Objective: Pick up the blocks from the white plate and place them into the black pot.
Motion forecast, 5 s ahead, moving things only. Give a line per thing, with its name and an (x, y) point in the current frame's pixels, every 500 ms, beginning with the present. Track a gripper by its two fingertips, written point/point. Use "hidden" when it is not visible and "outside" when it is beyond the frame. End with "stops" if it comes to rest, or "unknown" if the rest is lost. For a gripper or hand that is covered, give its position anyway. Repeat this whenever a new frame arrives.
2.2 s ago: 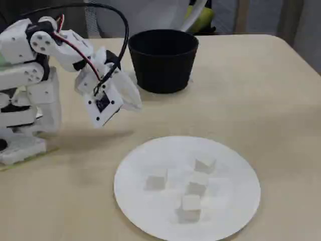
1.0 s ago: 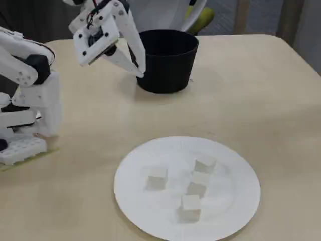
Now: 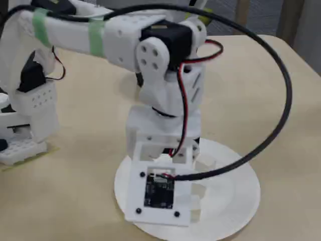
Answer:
white cube: (191, 207) hidden hidden hidden hidden hidden (185, 5) hidden hidden hidden hidden
gripper: (157, 192)/(161, 192) (169, 194)/(212, 196) (171, 197)/(214, 201) (179, 208)/(216, 211) (191, 214)/(205, 215) (221, 170)/(236, 168) (198, 19)/(207, 12) (159, 40)/(165, 33) (170, 45)/(182, 32) (172, 46)/(174, 45) (168, 97)/(168, 97)

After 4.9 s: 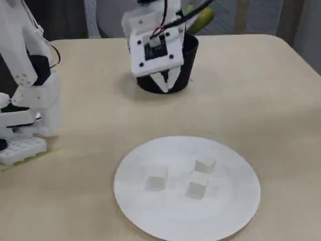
white cube: (205, 164) (205, 164) (205, 164) (205, 164) (205, 164) (205, 164) (206, 126) (207, 69) hidden hidden hidden
gripper: (172, 85)/(172, 85) (169, 128)/(169, 128) (188, 143)/(188, 143) (194, 153)/(223, 157) (196, 163)/(227, 170) (208, 170)/(219, 173) (211, 148)/(223, 149) (191, 28)/(200, 21) (173, 4)/outside (170, 11)/outside (175, 16)/(175, 16)

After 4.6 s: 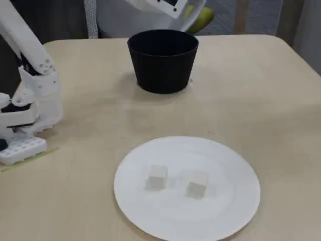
white cube: (199, 184) (199, 184) (199, 184) (199, 184) (199, 184) (199, 184) hidden (238, 75) hidden hidden hidden
gripper: (170, 12)/outside (181, 24)/(181, 24) (159, 132)/(159, 132) (177, 161)/(189, 162) (171, 168)/(213, 175) (177, 176)/(221, 186) (182, 185)/(194, 189) (214, 157)/(227, 157) (213, 8)/outside (169, 23)/(174, 15) (165, 30)/(178, 9)

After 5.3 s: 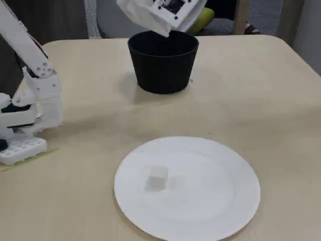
white cube: (158, 178) (158, 178) (158, 178) (158, 178) (158, 178) hidden hidden (217, 78) hidden hidden hidden
gripper: (169, 34)/(169, 34) (151, 112)/(151, 112) (149, 158)/(149, 158) (153, 168)/(188, 166) (136, 165)/(182, 169) (145, 177)/(187, 182) (159, 180)/(171, 181) (217, 69)/(227, 61) (171, 15)/(174, 6) (173, 33)/(178, 23) (175, 31)/(177, 29)

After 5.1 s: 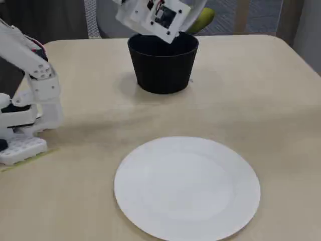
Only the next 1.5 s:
gripper: (179, 33)/(179, 33) (150, 71)/(150, 71) (136, 102)/(136, 102) (133, 111)/(134, 110)

